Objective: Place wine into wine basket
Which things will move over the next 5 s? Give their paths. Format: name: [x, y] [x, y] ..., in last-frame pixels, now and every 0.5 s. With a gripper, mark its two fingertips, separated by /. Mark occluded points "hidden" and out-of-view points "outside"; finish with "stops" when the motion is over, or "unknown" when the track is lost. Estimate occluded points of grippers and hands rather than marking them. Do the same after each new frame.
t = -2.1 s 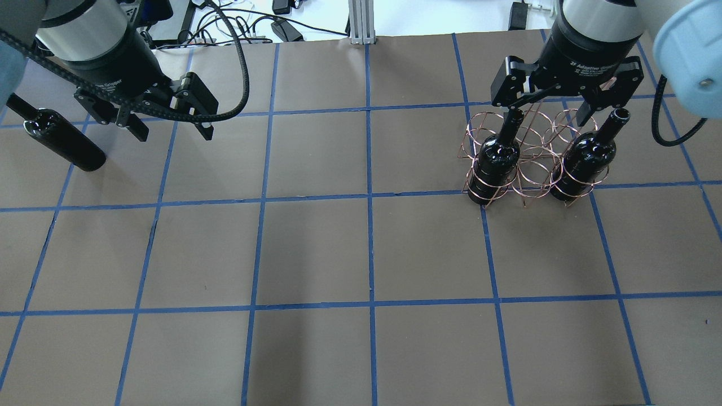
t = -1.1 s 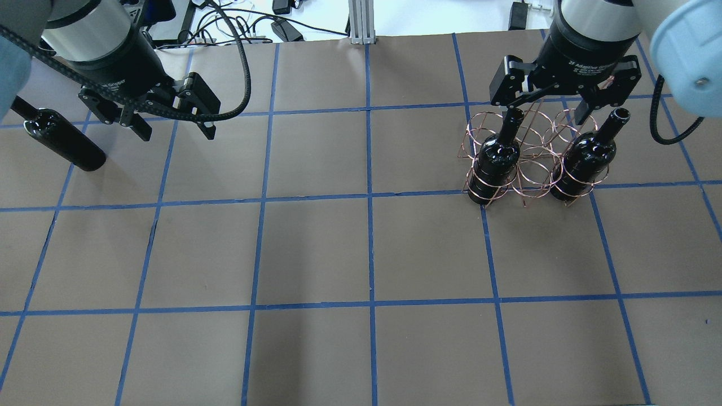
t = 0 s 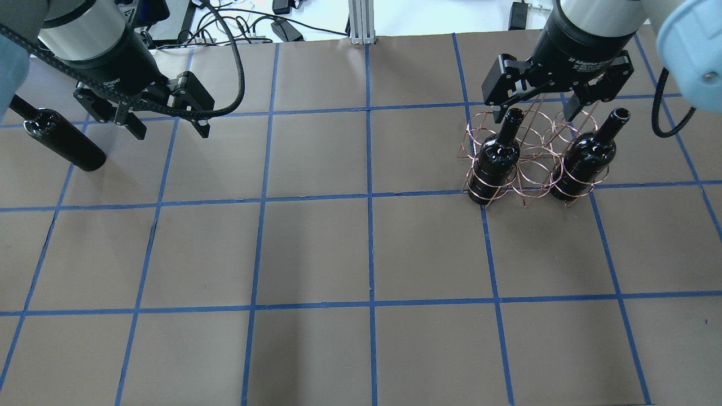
dark wine bottle: [62, 138] [62, 138] [62, 138] [62, 138] [62, 138] [62, 138] [62, 138] [62, 138] [62, 138] [61, 138] [92, 138]
robot's left gripper: [146, 135]/[204, 133] [118, 116]/[173, 116] [26, 95]/[77, 98] outside/[21, 102] outside/[20, 94] outside/[35, 92] [3, 89]/[42, 93] [9, 94]/[41, 97] [7, 98]/[39, 102] [14, 100]/[35, 103] [12, 102]/[26, 103]

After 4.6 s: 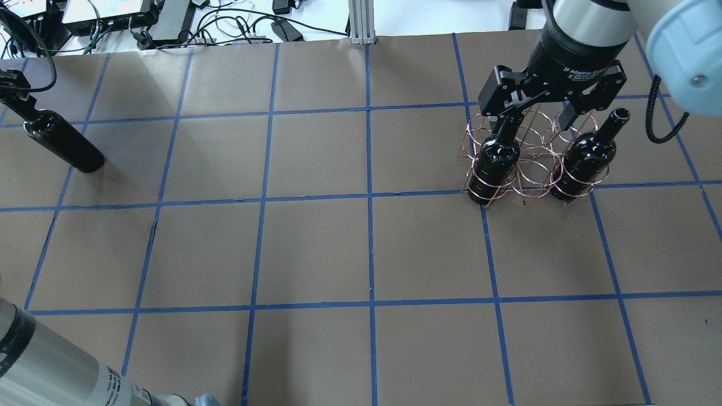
dark wine bottle: [61, 139] [101, 138] [142, 137] [190, 145] [262, 184] [261, 201] [261, 218] [262, 228] stops
robot's left gripper: [16, 102]/[32, 103] [11, 99]/[26, 100] [66, 81]/[82, 81] [152, 103]/[169, 102] [233, 147]/[250, 145] [236, 182]/[253, 182] [236, 188]/[253, 188] [238, 190]/[255, 190] [222, 183]/[264, 182] [196, 152]/[251, 148] [136, 136]/[191, 124]
robot's right gripper: [497, 127]/[560, 125] [496, 127]/[560, 125] [496, 127]/[560, 125] [500, 127]/[563, 121] [503, 127]/[566, 121] [504, 128]/[566, 122] [504, 129]/[566, 123] [503, 129]/[566, 123] [503, 130]/[567, 124] [493, 132]/[556, 128] [432, 149]/[497, 150]

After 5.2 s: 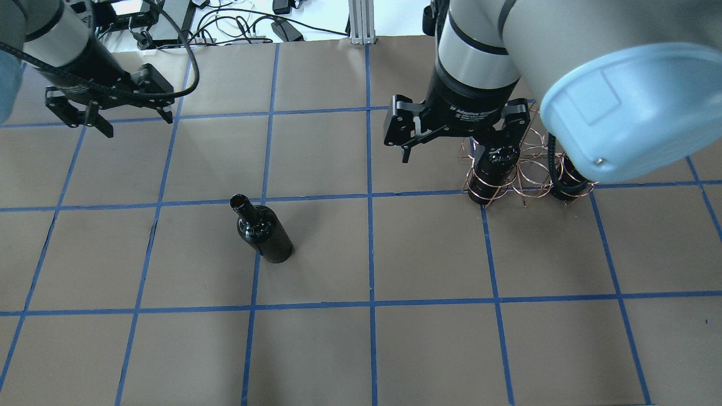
robot's left gripper: [110, 133]/[165, 119] [55, 136]/[110, 120] [35, 137]/[93, 122] [29, 139]/[89, 126] [29, 140]/[89, 127] [31, 142]/[90, 129] [31, 145]/[90, 131] [29, 144]/[89, 130] [18, 135]/[79, 122] [3, 138]/[64, 124] [5, 138]/[64, 124]
robot's right gripper: [409, 155]/[474, 158] [301, 172]/[365, 180] [231, 200]/[288, 210] [222, 202]/[275, 212] [230, 199]/[281, 208] [233, 195]/[280, 204] [237, 195]/[279, 202] [242, 197]/[273, 203] [248, 199]/[266, 203] stops

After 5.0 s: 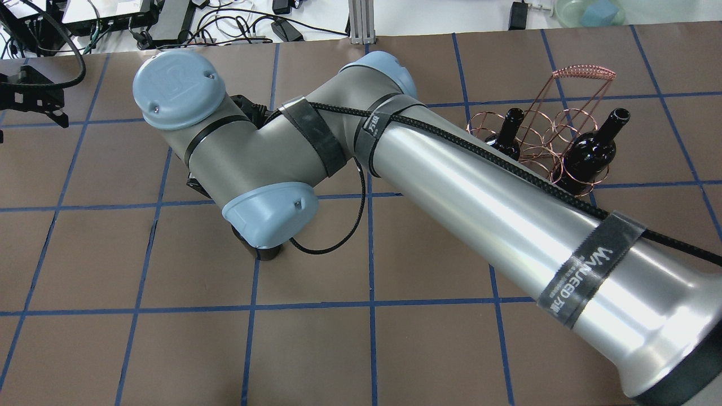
dark wine bottle: [253, 228] [253, 222] [280, 211] [368, 194] [457, 171] [523, 160] [566, 150] [575, 141] [570, 121] [566, 118] [563, 125]
robot's left gripper: [4, 138]/[64, 124] outside/[54, 131] outside/[53, 127] [4, 130]/[71, 122] [4, 128]/[72, 121] [12, 129]/[80, 122] [14, 134]/[81, 126] [46, 134]/[108, 123] [92, 134]/[154, 126] [118, 139]/[181, 133] [124, 140]/[187, 135]
robot's right gripper: [246, 197]/[263, 200] [246, 192]/[263, 196] [270, 175]/[289, 178] [355, 149]/[377, 151] [457, 121]/[480, 121] [541, 108]/[565, 105] [598, 97]/[621, 94] [594, 85]/[616, 82] [587, 72]/[608, 68] [583, 69]/[603, 66] [579, 77]/[599, 74]

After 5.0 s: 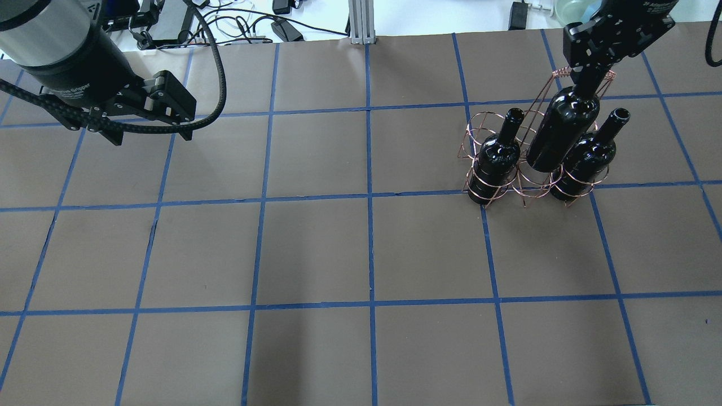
dark wine bottle: [563, 125] [561, 128] [559, 131] [555, 137] [551, 144] [547, 151] [545, 155] [544, 158] [544, 160] stops
robot's left gripper: [124, 140]/[187, 135] [123, 140]/[187, 135] [122, 145]/[186, 140] [120, 146]/[185, 141] [122, 154]/[187, 149] [123, 155]/[187, 150] stops
robot's right gripper: [579, 78]/[599, 75] [577, 82]/[596, 79] [575, 87]/[594, 84] [572, 91]/[591, 88] [566, 101]/[584, 99] [559, 111]/[576, 109] [557, 114]/[574, 111] [556, 118]/[573, 115] [551, 116]/[581, 112] [554, 89]/[610, 83] [508, 95]/[572, 94]

